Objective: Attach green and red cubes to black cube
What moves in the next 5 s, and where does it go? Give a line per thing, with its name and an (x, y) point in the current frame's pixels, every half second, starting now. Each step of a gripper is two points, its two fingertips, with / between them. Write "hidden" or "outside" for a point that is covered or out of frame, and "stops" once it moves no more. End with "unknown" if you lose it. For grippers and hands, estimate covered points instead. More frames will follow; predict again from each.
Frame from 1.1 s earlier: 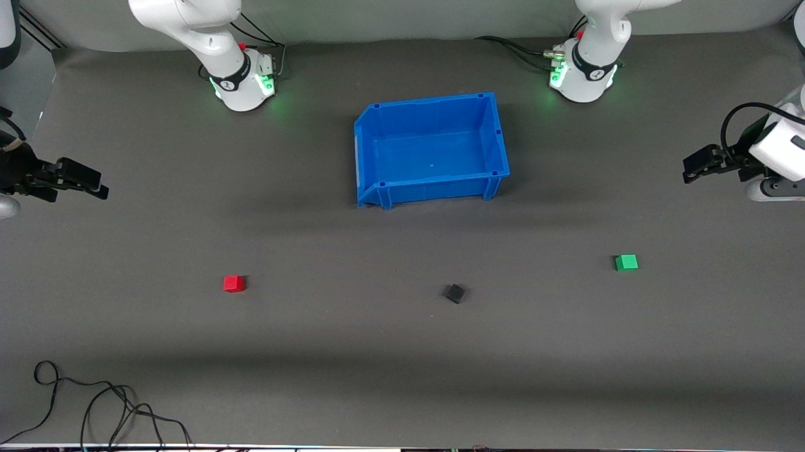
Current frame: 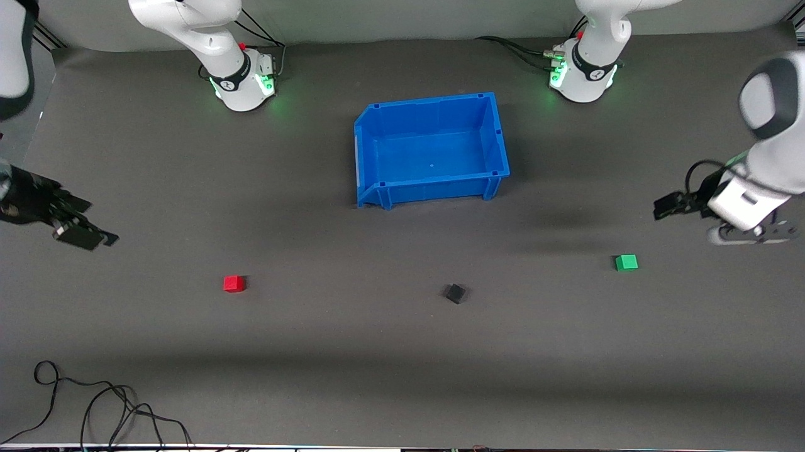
red cube: (234, 284) (234, 284) (234, 284) (234, 284) (234, 284) (234, 286) (232, 290) (269, 292) (305, 293) (330, 292) (346, 289)
green cube: (626, 262) (626, 262) (626, 262) (626, 262) (627, 263) (628, 267) (606, 281) (554, 287) (502, 292) (477, 295) (472, 297)
robot's left gripper: (657, 216)/(699, 214) (621, 246)/(656, 244) (609, 264)/(641, 262) (612, 268)/(637, 267) (616, 270)/(633, 270) (622, 276)/(635, 275) (605, 292)/(615, 283) (536, 304)/(539, 291) (493, 304)/(494, 290) (481, 307)/(483, 294) (477, 310)/(479, 297)
robot's right gripper: (90, 209)/(115, 240) (158, 245)/(165, 283) (207, 265)/(206, 299) (225, 270)/(223, 303) (233, 273)/(231, 302) (234, 279)/(233, 297) (233, 283)/(232, 297) (252, 292)/(251, 307) (302, 288)/(300, 303) (346, 283)/(343, 298) (349, 284)/(346, 298)

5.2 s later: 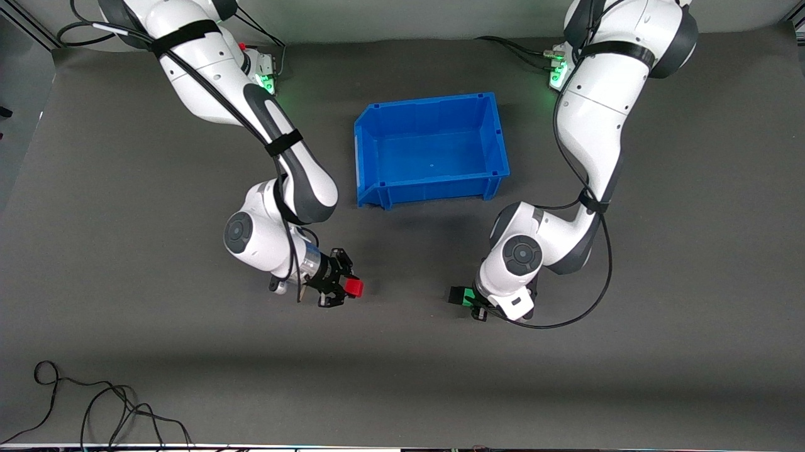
red cube: (353, 288) (374, 280) (394, 272) (404, 269) stops
green cube: (469, 298) (456, 292) (443, 286) (436, 282) stops
black cube: (457, 295) (444, 289) (431, 284) (423, 279) (419, 274) stops
robot's left gripper: (473, 308)/(475, 295) (464, 304)/(467, 291) (444, 299)/(447, 286) (438, 292)/(441, 279) (437, 287)/(440, 274) (436, 295)/(442, 269) (498, 308)/(511, 274) (597, 272)/(627, 248) (650, 228)/(693, 216) (692, 193)/(744, 191) (686, 178)/(741, 178)
robot's right gripper: (357, 282)/(353, 296) (380, 269)/(378, 284) (399, 264)/(400, 277) (408, 265)/(408, 278) (409, 265)/(408, 282) (410, 263)/(407, 297) (381, 254)/(386, 290) (266, 225)/(288, 259) (141, 186)/(177, 207) (55, 190)/(102, 192) (43, 194)/(93, 193)

